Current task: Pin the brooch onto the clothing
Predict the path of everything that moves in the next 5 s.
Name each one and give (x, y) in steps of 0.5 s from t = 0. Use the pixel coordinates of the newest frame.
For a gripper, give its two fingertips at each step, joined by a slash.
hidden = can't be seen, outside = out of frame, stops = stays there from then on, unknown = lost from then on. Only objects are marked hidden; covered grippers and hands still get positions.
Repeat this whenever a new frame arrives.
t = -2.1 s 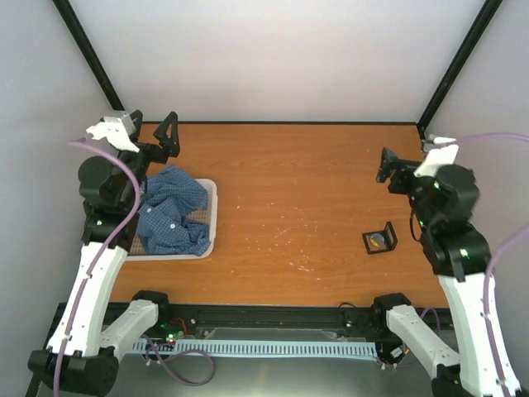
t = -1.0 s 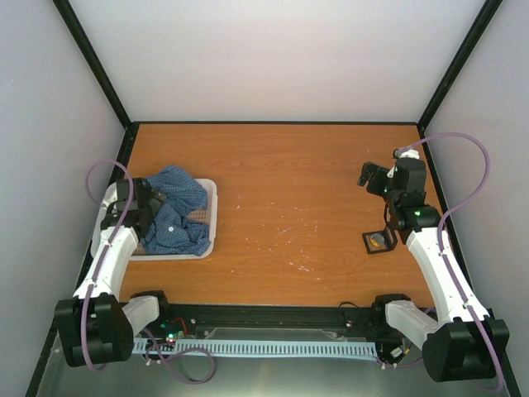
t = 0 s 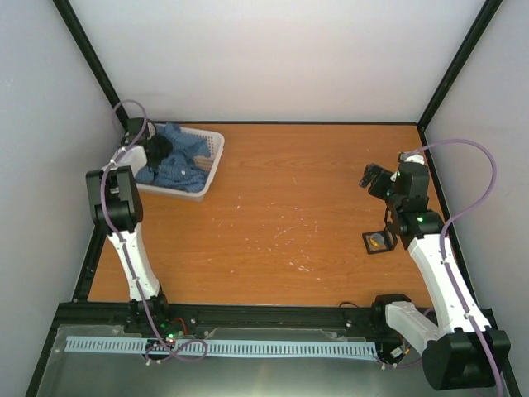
blue checked shirt: (173, 160) (173, 126) (195, 136) (236, 176) (235, 174) (248, 172) (248, 152) (247, 139) (242, 135) (244, 169) (242, 228)
white plastic basket: (174, 160) (170, 144) stops
small black brooch box: (380, 239) (380, 239) (380, 239) (380, 239) (397, 247) (403, 249) hidden (403, 249) hidden (403, 249) (403, 249)
robot's left gripper: (166, 153)/(169, 149) (168, 107)/(170, 103) (197, 76)/(201, 77) (235, 128)/(238, 130) (234, 125)/(236, 129) (251, 122)/(253, 125) (247, 104)/(250, 103) (246, 71)/(247, 71) (234, 70)/(235, 71) (237, 117)/(239, 117) (212, 189)/(238, 185)
robot's right gripper: (369, 167)/(398, 180) (370, 166)/(399, 179) (333, 189)/(359, 196) (328, 219)/(352, 230) (350, 225)/(375, 240) (330, 198)/(354, 204) (303, 205)/(324, 204) (255, 216)/(272, 207) (235, 193)/(239, 190) (309, 115)/(311, 115) (289, 195)/(301, 194)

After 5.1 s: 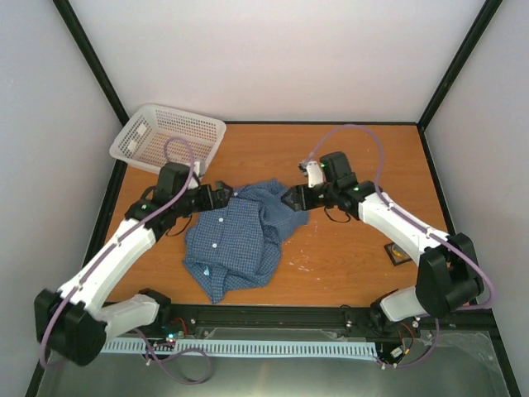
blue checked shirt: (241, 236) (244, 236) (256, 238) (283, 249) (285, 249) (297, 250) (306, 252) (306, 250) (313, 240) (321, 224) (313, 212)
robot's left gripper: (205, 194)/(231, 189) (184, 212)/(208, 199) (195, 208)/(217, 197) (196, 199)/(219, 189) (185, 192)/(209, 182) (202, 199)/(225, 190) (202, 201)/(225, 192) (197, 203)/(220, 194) (234, 216)/(251, 211) (264, 205)/(273, 198) (249, 179)/(254, 195)
robot's right gripper: (282, 198)/(297, 196) (223, 196)/(243, 187) (279, 201)/(303, 200) (272, 218)/(297, 207) (255, 217)/(272, 210) (292, 219)/(316, 217) (248, 205)/(267, 190) (262, 203)/(262, 203) (300, 166)/(300, 166) (297, 154)/(297, 154) (304, 130)/(304, 130)

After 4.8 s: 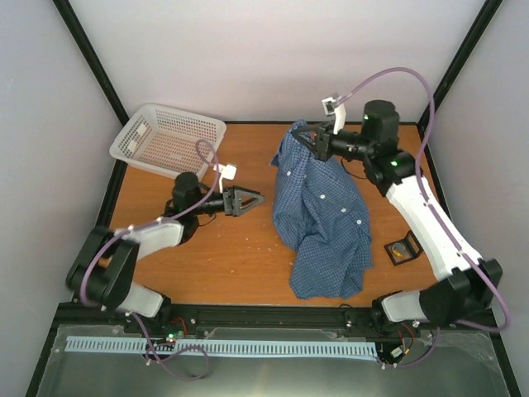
blue checked shirt: (322, 215) (300, 207) (304, 206) (307, 178) (302, 194) (302, 187) (285, 186) (285, 186) (289, 195) (291, 198) (292, 200)
robot's left gripper: (260, 196)/(264, 200) (258, 183)/(262, 195) (280, 203)/(268, 219) (268, 145)/(268, 146) (230, 131)/(230, 132) (253, 54)/(266, 60) (236, 152)/(260, 156) (246, 203)/(267, 209) (237, 174)/(261, 183) (220, 166)/(247, 173) (209, 166)/(237, 171)
robot's right gripper: (294, 132)/(294, 132) (311, 133)/(311, 133) (311, 128)/(311, 128) (341, 112)/(341, 112) (399, 142)/(399, 142) (347, 101)/(359, 99) (314, 181)/(342, 179) (291, 202)/(312, 205) (296, 238)/(319, 242) (274, 207)/(299, 208) (249, 230)/(273, 226)

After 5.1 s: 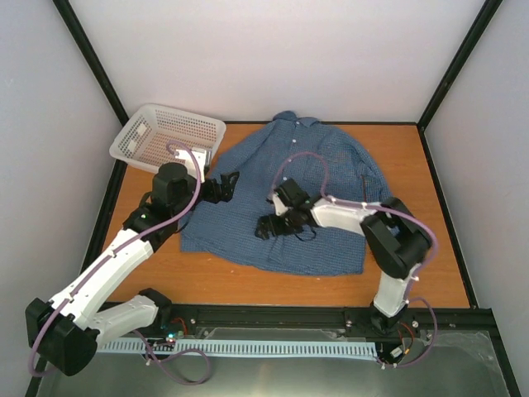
blue checked shirt: (293, 200) (319, 217) (319, 217) (326, 216) (333, 214) (339, 213) stops
robot's left gripper: (208, 166)/(237, 172) (212, 179)/(240, 183) (224, 221)/(239, 219) (257, 214)/(266, 212) (283, 195)/(302, 204) (224, 185)/(251, 188) (196, 177)/(226, 176) (206, 179)/(235, 179) (260, 204)/(275, 206) (298, 220)/(307, 225) (304, 217)/(306, 218)
robot's right gripper: (257, 235)/(281, 230) (291, 227)/(317, 228) (265, 230)/(288, 230) (280, 241)/(303, 242) (307, 219)/(331, 224) (267, 223)/(291, 216) (267, 249)/(281, 241) (302, 240)/(302, 240) (345, 237)/(345, 237) (344, 239)/(344, 239) (340, 239)/(340, 239)

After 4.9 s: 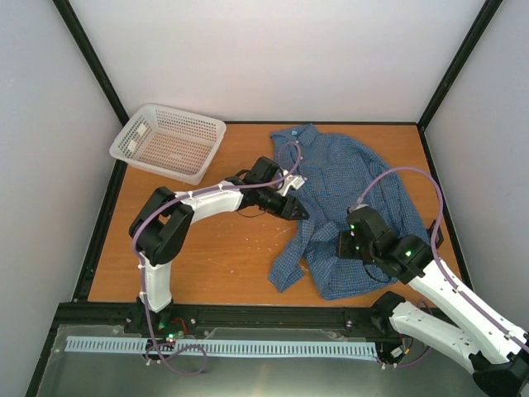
blue checked shirt: (344, 213) (329, 211) (314, 212) (301, 215) (297, 216) (296, 217) (296, 217) (296, 217) (300, 215) stops
robot's left gripper: (303, 216)/(308, 217) (247, 188)/(247, 188) (183, 188)/(183, 188) (189, 153)/(189, 153) (189, 175)/(190, 174) (211, 150)/(226, 150) (252, 147)/(255, 147) (248, 147)/(250, 147) (253, 136)/(253, 136) (256, 102)/(267, 103) (202, 200)/(225, 196)
robot's right gripper: (341, 239)/(341, 239) (318, 246)/(318, 246) (253, 270)/(253, 270) (206, 264)/(208, 261) (257, 196)/(282, 188) (318, 151)/(340, 153) (321, 153)/(334, 154) (325, 165)/(333, 166) (341, 168)/(349, 170) (317, 163)/(334, 164) (261, 166)/(282, 163)

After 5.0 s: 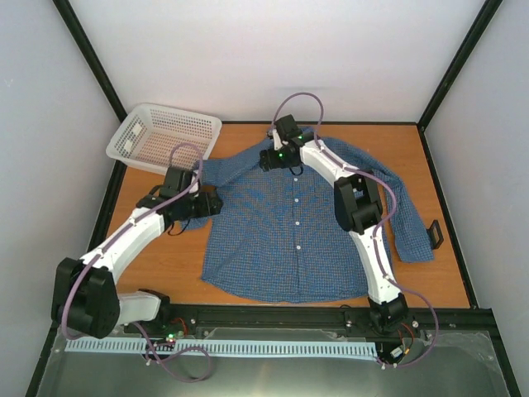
blue checked shirt: (301, 215) (301, 215) (301, 215) (302, 215) (303, 215) (305, 212) (316, 210) (313, 213) stops
robot's left gripper: (198, 207)/(221, 201) (187, 224)/(201, 219) (184, 204)/(184, 204) (178, 199)/(179, 199) (180, 202)/(181, 202) (182, 203)/(183, 203) (191, 222)/(192, 222) (186, 225)/(209, 214) (240, 153)/(261, 152) (248, 150)/(265, 150) (254, 156)/(263, 157)
robot's right gripper: (260, 166)/(281, 163) (262, 162)/(283, 157) (268, 163)/(288, 158) (288, 160)/(308, 157) (275, 152)/(295, 147) (293, 147)/(312, 142) (307, 145)/(327, 141) (294, 145)/(317, 142) (305, 197)/(328, 196) (311, 202)/(335, 202) (310, 201)/(333, 201)

